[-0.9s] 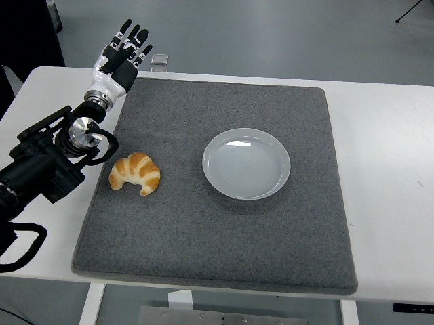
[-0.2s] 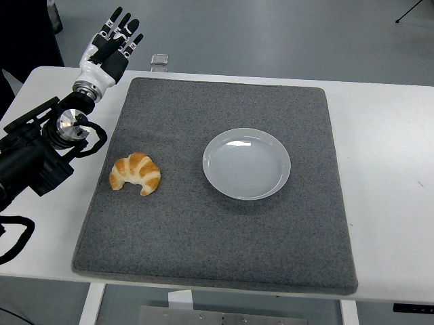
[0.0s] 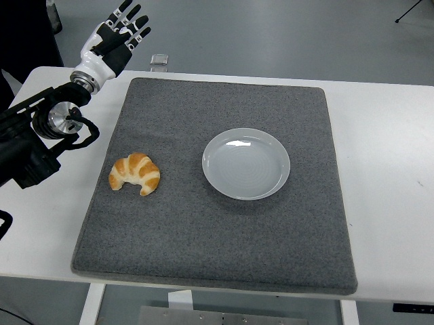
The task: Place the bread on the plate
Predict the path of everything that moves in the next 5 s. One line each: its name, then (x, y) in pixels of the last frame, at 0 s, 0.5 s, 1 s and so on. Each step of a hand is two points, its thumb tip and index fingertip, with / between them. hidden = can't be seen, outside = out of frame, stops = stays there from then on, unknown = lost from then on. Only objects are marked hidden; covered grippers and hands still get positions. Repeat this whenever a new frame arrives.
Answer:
croissant bread: (136, 173) (136, 173) (136, 173) (136, 173) (136, 173) (136, 173) (136, 173) (136, 173) (135, 172) (135, 167) (142, 148)
five-fingered robot hand: (146, 18)/(130, 1) (179, 70)/(179, 29) (174, 112)/(193, 59) (147, 150)/(185, 105) (126, 172)/(173, 133) (117, 179)/(164, 143) (116, 185)/(162, 150) (123, 189)/(165, 157) (129, 185)/(163, 162) (133, 176)/(158, 161) (140, 155)/(163, 141)

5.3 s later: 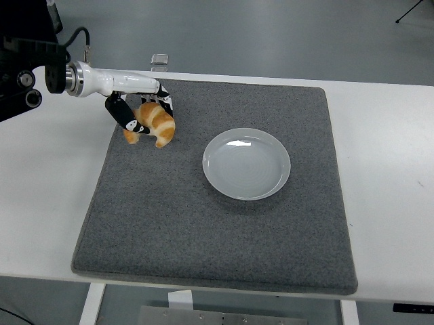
croissant bread: (151, 124) (171, 62) (235, 89) (252, 126) (248, 143) (243, 156) (238, 157) (243, 156) stops
five-fingered robot hand: (149, 131)/(172, 116) (169, 73)/(195, 53) (232, 99)/(261, 81) (249, 134)/(277, 120) (245, 150)/(271, 137) (240, 162)/(264, 150) (235, 163)/(259, 151) (237, 165)/(267, 145) (260, 143)/(293, 100) outside outside

